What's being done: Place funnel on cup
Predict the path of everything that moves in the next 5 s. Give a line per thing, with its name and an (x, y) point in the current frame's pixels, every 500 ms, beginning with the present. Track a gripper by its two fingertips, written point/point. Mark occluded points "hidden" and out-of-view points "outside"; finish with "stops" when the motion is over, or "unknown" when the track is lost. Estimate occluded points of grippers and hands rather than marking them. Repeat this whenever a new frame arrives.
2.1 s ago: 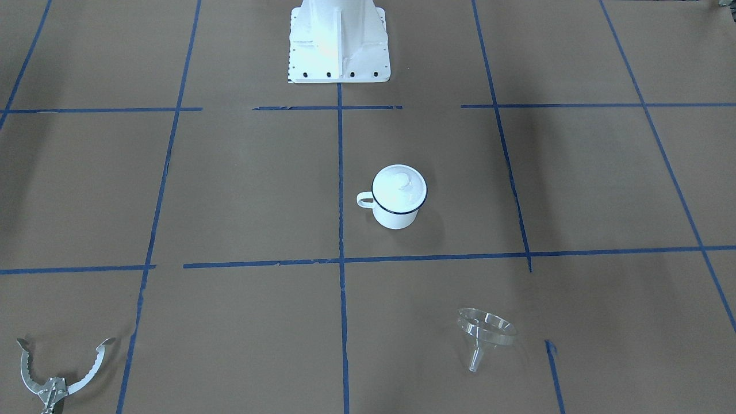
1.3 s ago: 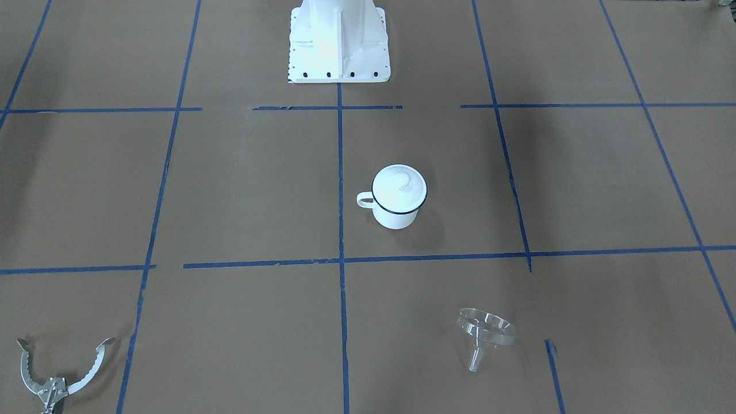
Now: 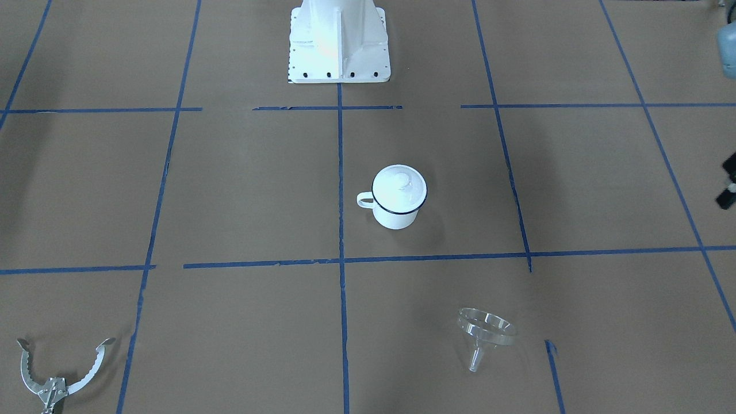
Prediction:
white round cup lid: (399, 186) (399, 186) (399, 186) (399, 186) (399, 186) (399, 186) (402, 183) (410, 175) (418, 166) (428, 158) (440, 150)
robot's left gripper: outside/(728, 209) (577, 217)/(524, 209) (457, 178)/(409, 184) (427, 167)/(386, 176) (418, 176)/(381, 183) (419, 181)/(387, 187) (418, 183)/(389, 188) (410, 184)/(394, 187) (410, 174)/(393, 176) (450, 147)/(433, 147) (462, 139)/(446, 138)

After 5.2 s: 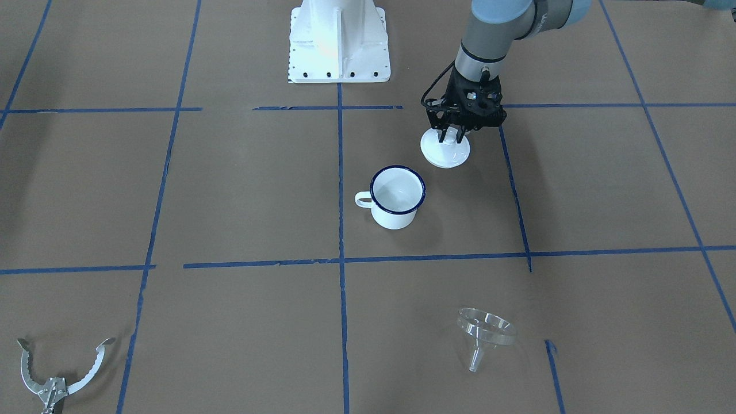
robot's left gripper: (457, 142)/(442, 142) (450, 152)/(436, 152) (449, 153)/(435, 153) (464, 153)/(426, 151) (485, 181)/(447, 184) (488, 235)/(468, 246) (497, 294)/(488, 312) (493, 321)/(489, 339) (494, 334)/(492, 345) (491, 339)/(491, 344) (473, 335)/(473, 336)

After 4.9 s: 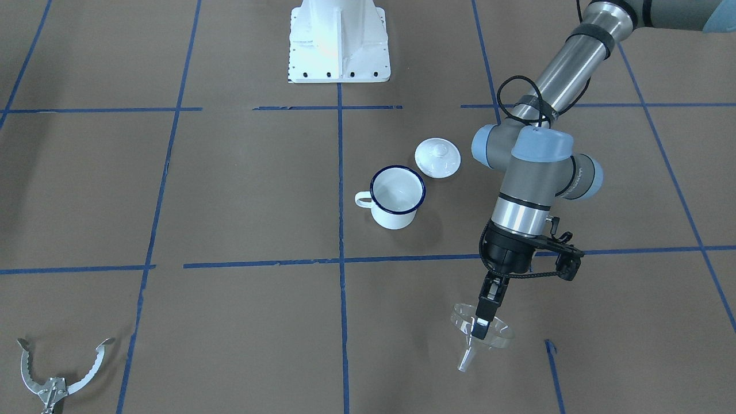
clear funnel: (478, 330) (461, 267) (444, 204) (428, 172) (413, 176) (405, 180) (402, 182) stops
robot's left gripper: (478, 338)/(478, 339) (442, 290)/(441, 290) (422, 202)/(420, 203) (396, 180)/(394, 180) (386, 180)/(385, 181) (382, 185)/(380, 185) (376, 189)/(374, 190) (381, 189)/(369, 193) (396, 172)/(356, 182) (484, 172)/(433, 170) (699, 194)/(636, 184)

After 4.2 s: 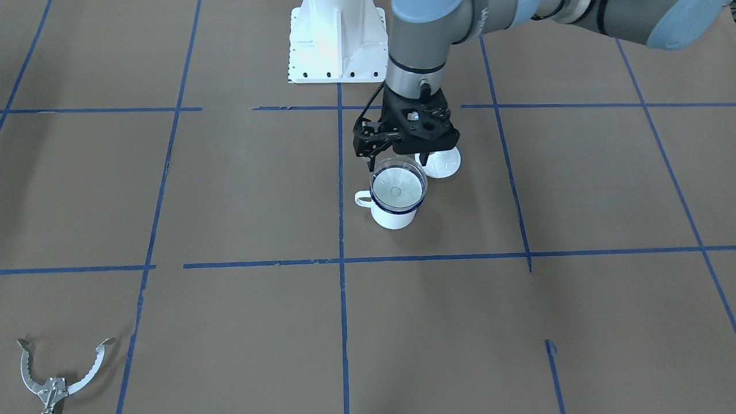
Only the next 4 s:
robot's left gripper: (418, 166)/(371, 171) (570, 184)/(515, 178) outside/(718, 183) outside outside stops

